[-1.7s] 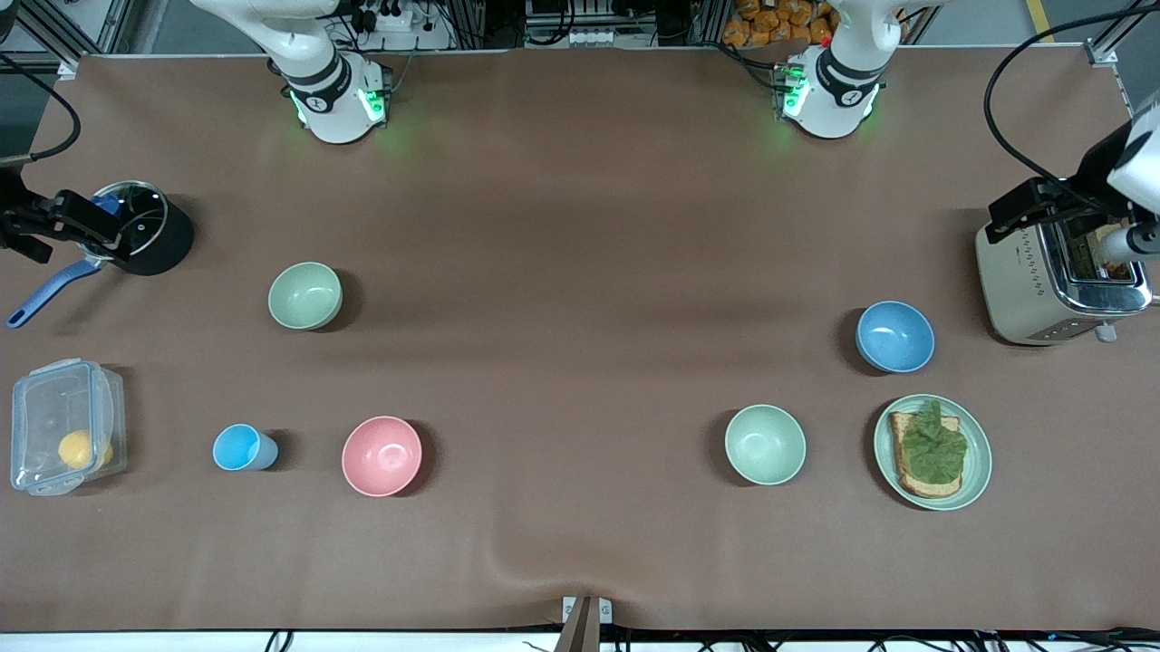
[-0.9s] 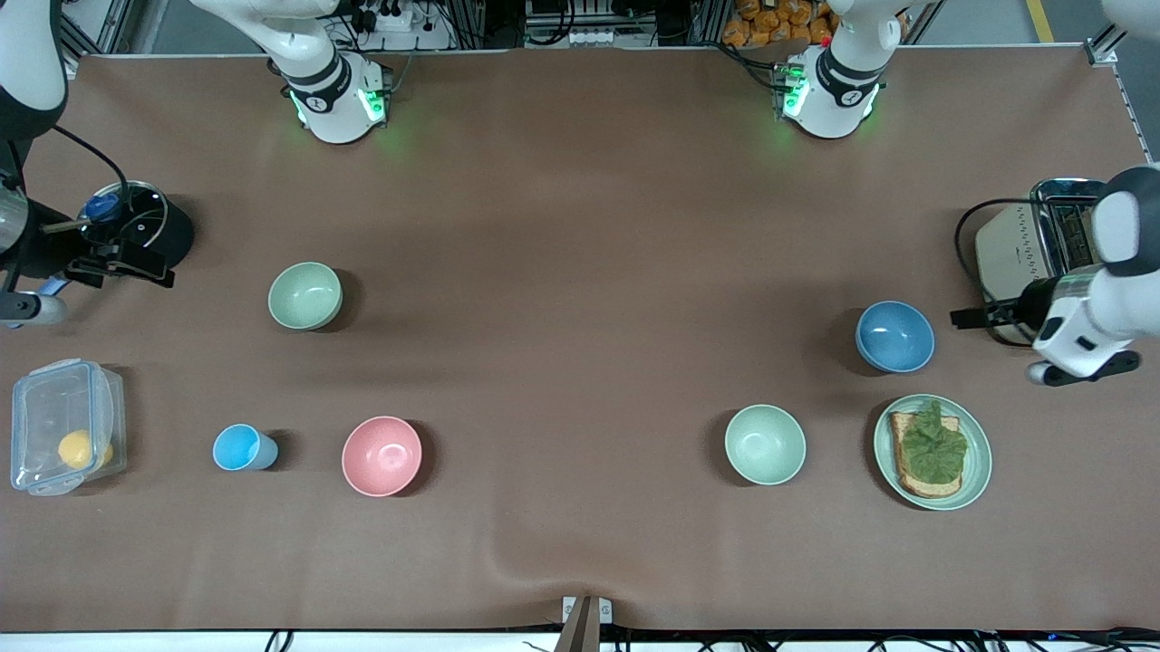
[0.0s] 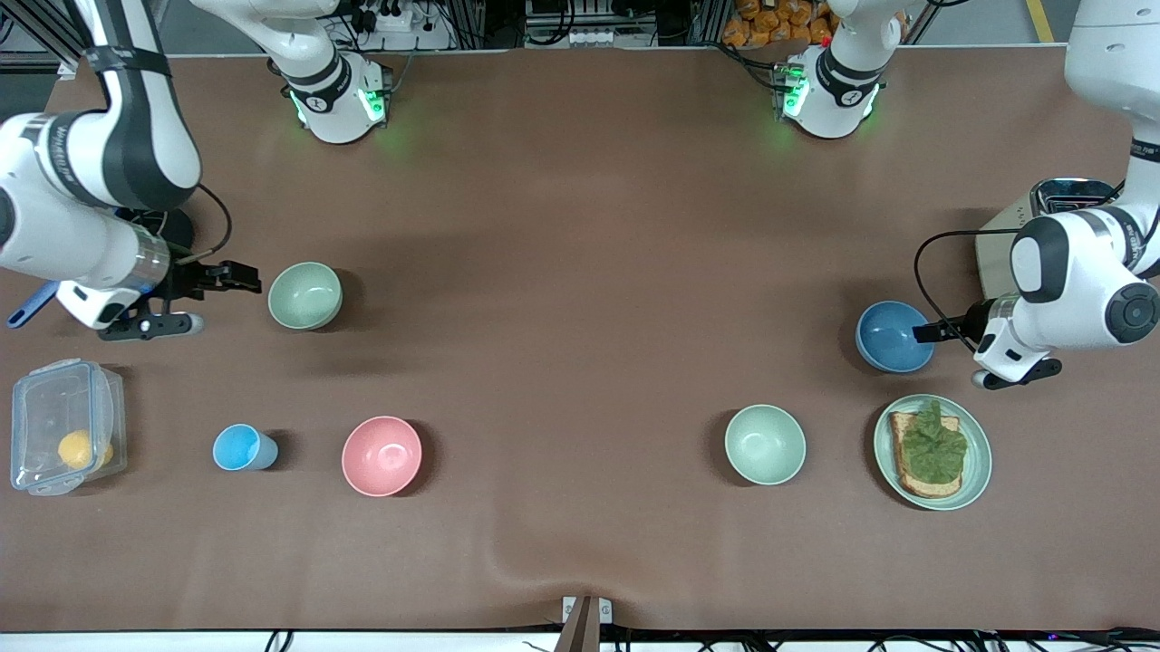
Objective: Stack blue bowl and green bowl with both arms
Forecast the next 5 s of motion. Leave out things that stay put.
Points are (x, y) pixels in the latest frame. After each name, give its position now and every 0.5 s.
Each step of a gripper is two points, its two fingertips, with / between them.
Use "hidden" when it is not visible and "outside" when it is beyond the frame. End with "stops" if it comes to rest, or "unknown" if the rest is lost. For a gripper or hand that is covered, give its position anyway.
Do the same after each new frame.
green bowl: (304, 295) (304, 295) (304, 295) (304, 295) (304, 297) (312, 297) (327, 295) (365, 294) (426, 290) (483, 284) (528, 275)
robot's left gripper: (918, 333)/(962, 322) (911, 337)/(952, 326) (914, 335)/(938, 328) (924, 332)/(927, 332) (925, 335)/(927, 334) (933, 344)/(935, 343) (947, 344)/(950, 344) (948, 348)/(951, 348) (935, 346)/(938, 346) (911, 341)/(913, 341) (911, 341)/(913, 340)
robot's right gripper: (204, 294)/(257, 288) (214, 301)/(264, 290) (235, 309)/(273, 301) (246, 311)/(276, 304) (263, 309)/(280, 305) (280, 303)/(282, 302) (296, 301)/(298, 301) (329, 298)/(330, 297) (393, 288)/(395, 289) (451, 278)/(452, 278) (515, 261)/(517, 261)

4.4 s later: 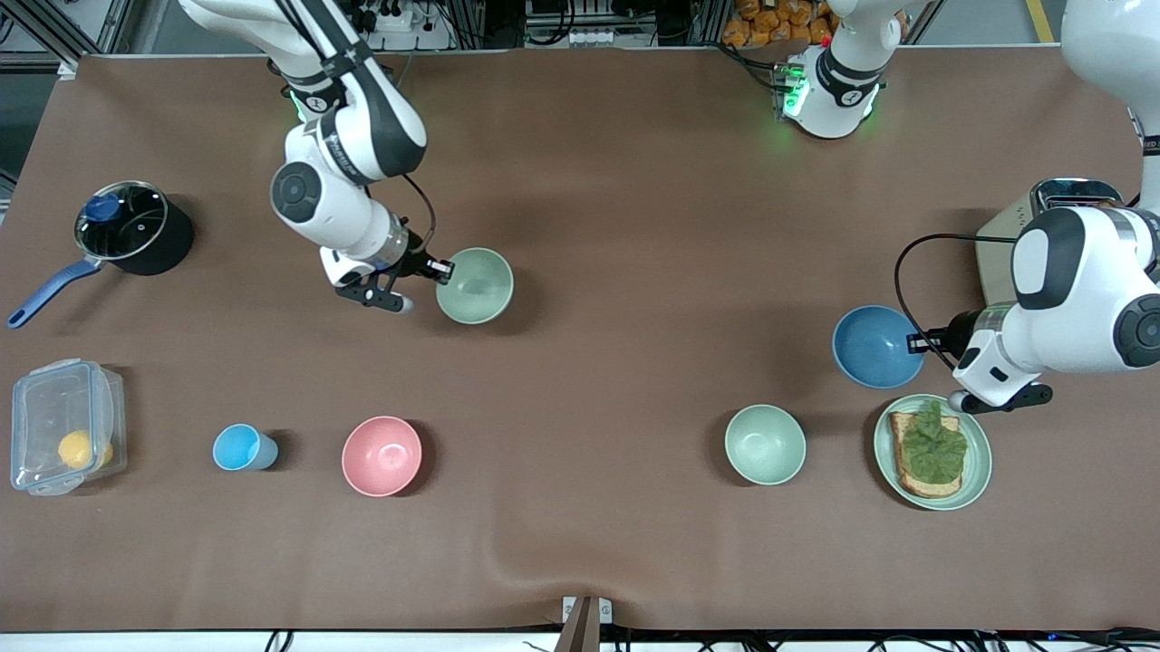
green bowl: (473, 286) (519, 277) (564, 268) (583, 267) stops
blue bowl: (877, 346) (879, 348) (882, 350) (883, 354) (883, 359) (830, 354) (737, 326) (698, 309) (664, 293) (630, 277) (612, 270)
robot's left gripper: (912, 341)/(915, 341) (911, 341)/(914, 340) (915, 344)/(918, 344) (918, 348)/(921, 348) (919, 354)/(922, 354) (871, 350)/(874, 350) (773, 319)/(775, 318) (709, 295)/(711, 294) (684, 274)/(686, 273) (662, 264)/(665, 263) (624, 257)/(627, 256)
robot's right gripper: (443, 279)/(445, 280) (504, 264)/(505, 265) (546, 255)/(548, 255) (554, 260)/(557, 261) (541, 256)/(565, 270) (512, 252)/(544, 282) (497, 274)/(514, 314) (519, 288)/(529, 330) (542, 286)/(552, 326) stops

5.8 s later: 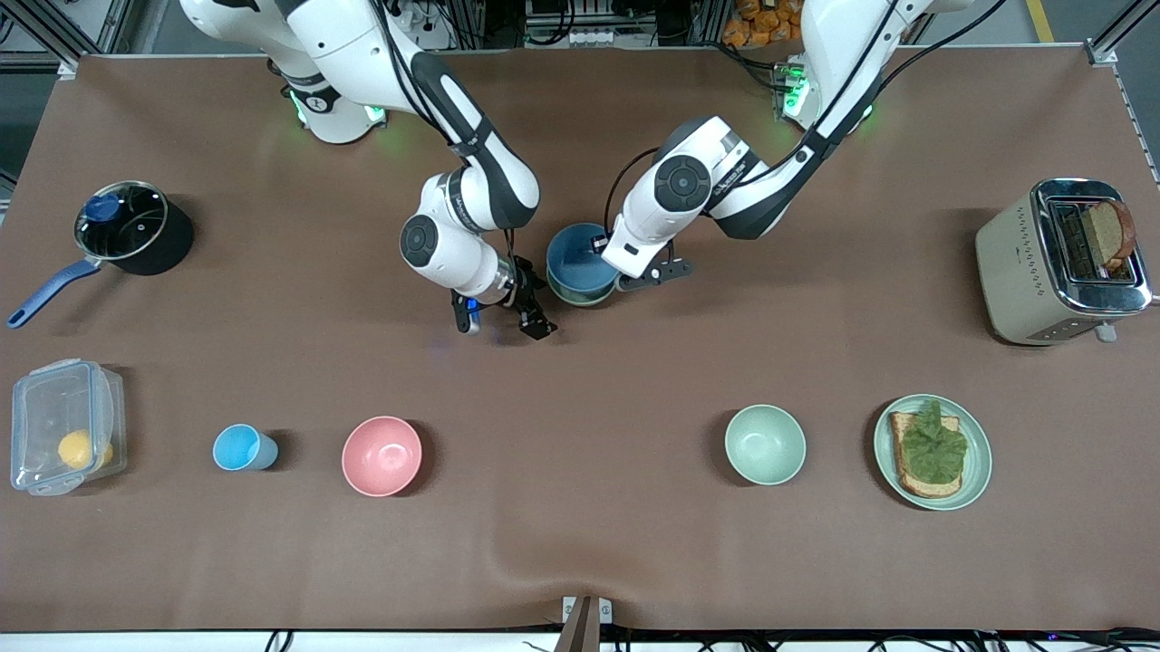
robot's left gripper: (615, 250)/(617, 250) (614, 249)/(617, 249) (614, 250)/(616, 249) (612, 253)/(614, 253) (610, 256)/(614, 255) (597, 265)/(628, 256) (612, 272)/(660, 258) (742, 285)/(802, 269) (880, 276)/(947, 258) (917, 252)/(989, 239) (955, 221)/(1035, 215)
robot's right gripper: (543, 288)/(554, 328) (543, 288)/(553, 328) (543, 288)/(553, 328) (543, 288)/(554, 328) (543, 288)/(554, 328) (543, 288)/(554, 328) (544, 287)/(555, 327) (544, 284)/(558, 323) (503, 278)/(526, 317) (412, 277)/(439, 317) (303, 265)/(336, 304)

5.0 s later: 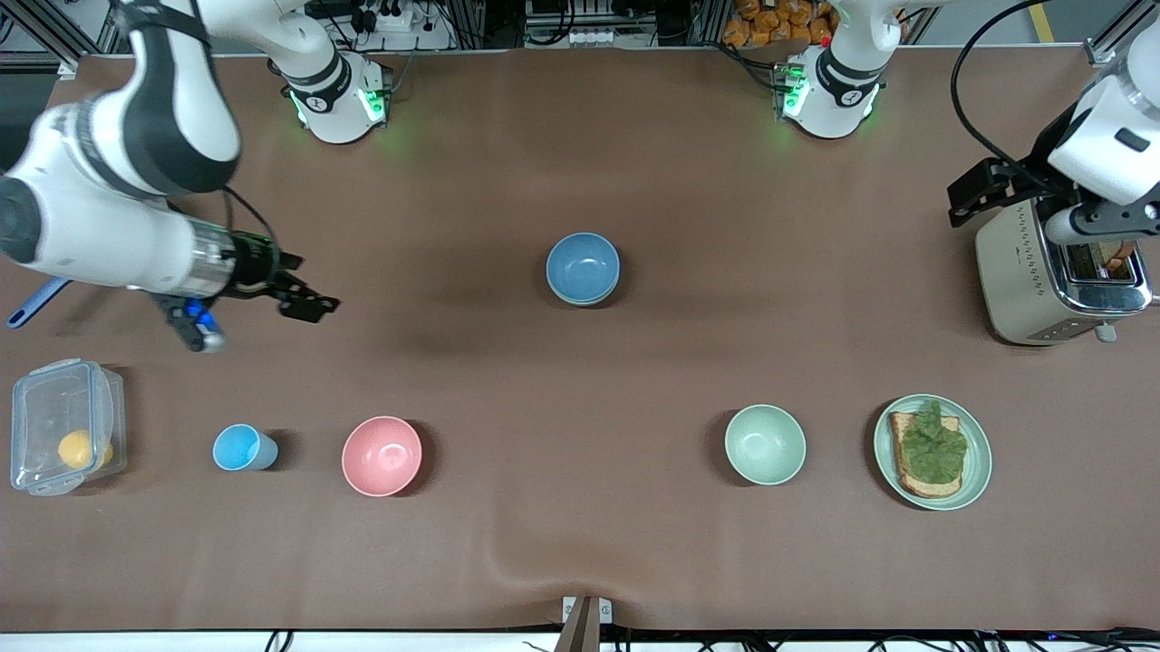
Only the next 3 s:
robot's left gripper: (955, 221)/(1035, 215) (975, 212)/(1056, 209) stops
robot's right gripper: (303, 265)/(336, 304) (193, 282)/(234, 315) (103, 278)/(160, 294) (64, 264)/(123, 279) (35, 265)/(99, 273) (40, 266)/(112, 272) (49, 267)/(122, 270)

